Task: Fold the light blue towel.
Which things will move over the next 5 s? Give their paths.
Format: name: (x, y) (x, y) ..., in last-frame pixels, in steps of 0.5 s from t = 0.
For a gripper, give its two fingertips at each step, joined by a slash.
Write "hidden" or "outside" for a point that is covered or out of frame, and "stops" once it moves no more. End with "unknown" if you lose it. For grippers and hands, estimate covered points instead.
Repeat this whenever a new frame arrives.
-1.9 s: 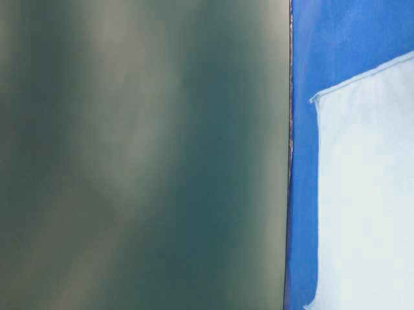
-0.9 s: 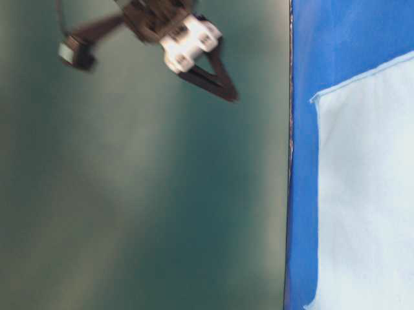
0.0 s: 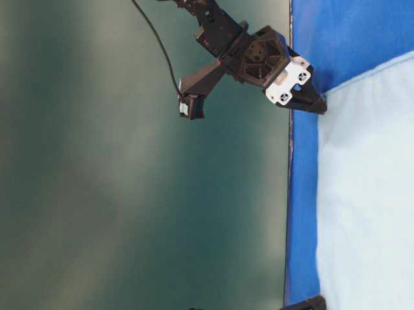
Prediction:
light blue towel: (369, 191) (368, 191) (355, 194) (367, 191) (375, 187) (385, 184) (387, 183) stops
right gripper: (324, 114)/(326, 108) (321, 111)/(323, 107) (299, 106)/(301, 103) (317, 98)/(319, 94) (356, 88)/(359, 84) (400, 72)/(404, 67) (401, 78)/(407, 70) (352, 89)/(373, 81) (326, 105)/(331, 99) (367, 96)/(373, 92) (370, 94)/(374, 90)
left gripper: (320, 296)/(325, 300) (318, 297)/(322, 301) (280, 300)/(285, 304) outside outside outside outside outside outside outside outside

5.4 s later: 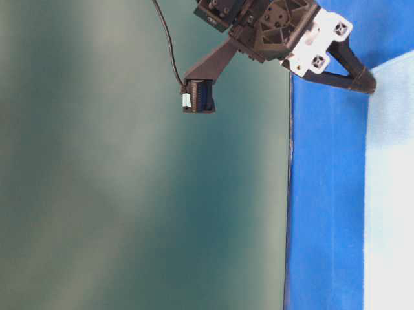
light blue towel: (390, 185) (332, 186) (275, 184) (276, 174) (279, 149) (284, 101) (295, 29) (325, 55) (359, 107) (361, 113) (366, 124)
right gripper: (372, 92)/(375, 88) (289, 86)/(292, 82) (204, 80)/(207, 77) (195, 94)/(197, 91) (192, 133)/(195, 130) (195, 125)/(197, 121) (197, 66)/(200, 63) (219, 96)/(221, 92) (246, 150)/(248, 147) (251, 152)/(254, 149) (247, 147)/(252, 144)
left gripper: outside outside outside (187, 270)/(193, 273) (184, 144)/(192, 148) (196, 66)/(206, 72) outside outside (378, 111)/(388, 118) (383, 133)/(403, 138) (347, 154)/(381, 163)

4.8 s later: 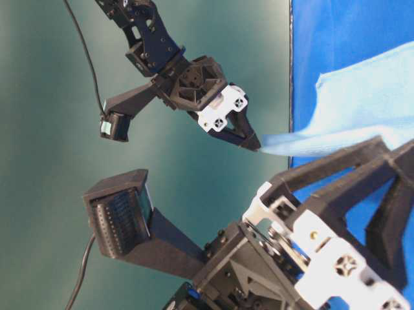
light blue towel: (364, 116) (367, 134) (367, 134) (367, 134) (367, 134) (367, 134) (368, 135) (367, 137) (360, 133) (351, 130) (357, 129)
right gripper: (256, 151)/(260, 148) (235, 141)/(240, 137) (204, 83)/(210, 79) (202, 47)/(211, 42) (232, 65)/(238, 61) (287, 89)/(291, 85) (320, 98)/(324, 94) (323, 100)/(326, 96) (305, 95)/(308, 92) (287, 94)/(290, 90) (301, 84)/(304, 80)
left gripper: (380, 139)/(413, 143) (302, 174)/(336, 189) (211, 248)/(227, 265) (193, 279)/(206, 294) (228, 243)/(238, 252) (282, 192)/(287, 197) (314, 174)/(319, 177) (319, 175)/(323, 179) (300, 176)/(304, 179) (283, 182)/(288, 186) (307, 195)/(313, 199)

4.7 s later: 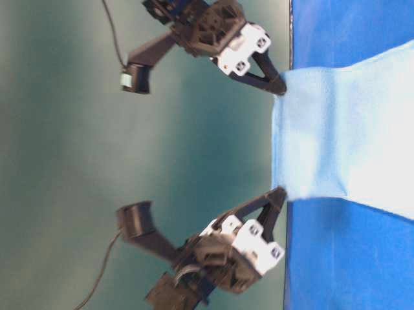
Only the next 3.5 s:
light blue towel: (349, 131) (362, 128) (373, 126) (383, 125) (387, 125) stops
right gripper: (283, 95)/(285, 91) (314, 77)/(317, 72) (339, 70)/(348, 66) (359, 72)/(378, 68) (309, 58)/(327, 50) (209, 32)/(219, 19) outside outside
left gripper: (280, 187)/(285, 191) (326, 200)/(332, 205) (357, 208)/(369, 214) (377, 212)/(398, 220) (320, 238)/(340, 248) (209, 281)/(220, 291) outside outside

